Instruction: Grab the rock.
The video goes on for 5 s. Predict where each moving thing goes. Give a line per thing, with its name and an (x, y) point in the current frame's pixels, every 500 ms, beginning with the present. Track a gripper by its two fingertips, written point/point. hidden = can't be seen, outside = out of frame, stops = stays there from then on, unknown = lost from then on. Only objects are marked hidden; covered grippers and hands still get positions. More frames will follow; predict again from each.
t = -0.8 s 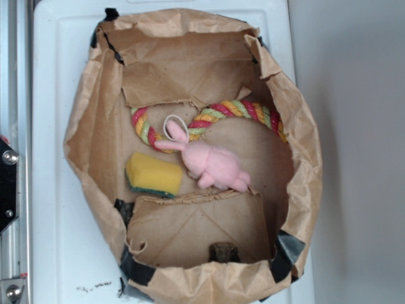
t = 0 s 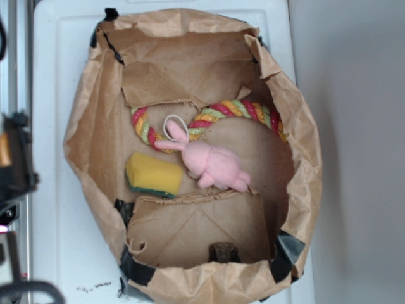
black robot gripper: outside (89, 190)/(149, 190) (168, 187)/(225, 187) (160, 155)/(214, 150) (176, 175)/(196, 169) (199, 208)/(176, 202) (210, 234)/(167, 222) (206, 247)/(173, 222) (206, 221)/(220, 228) (225, 156)/(263, 181) (199, 135)/(229, 167)

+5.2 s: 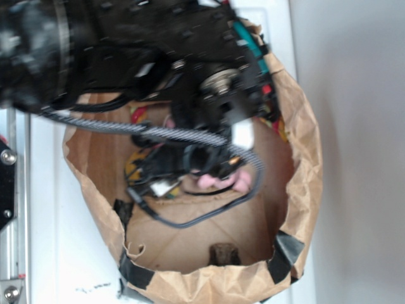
black robot gripper: (184, 133)/(209, 168) (172, 188)/(188, 229) (177, 209)/(196, 247) (183, 220)/(206, 253) (189, 231)/(216, 259) (195, 242)/(226, 265) (199, 250)/(235, 265) (205, 257)/(242, 264) (210, 258)/(237, 263) (208, 235)/(235, 240) (212, 157)/(238, 163)

